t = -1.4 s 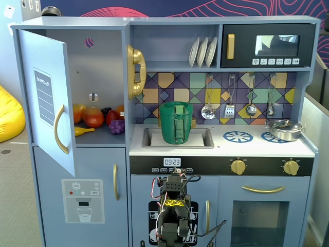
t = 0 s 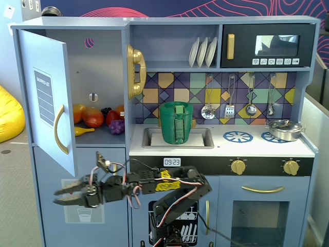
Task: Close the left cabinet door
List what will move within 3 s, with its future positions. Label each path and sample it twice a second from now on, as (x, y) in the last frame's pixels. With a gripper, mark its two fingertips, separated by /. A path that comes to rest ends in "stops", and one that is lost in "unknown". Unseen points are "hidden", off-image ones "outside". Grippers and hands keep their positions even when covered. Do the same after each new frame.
blue cabinet door with shopping list: (49, 100) (57, 96) (64, 92) (72, 89) stops
black robot gripper: (53, 201)/(54, 193) (62, 179)/(64, 172) (70, 156)/(75, 150) (79, 133)/(85, 129) (86, 130)/(93, 126) (101, 147)/(106, 143) (151, 189)/(153, 182)

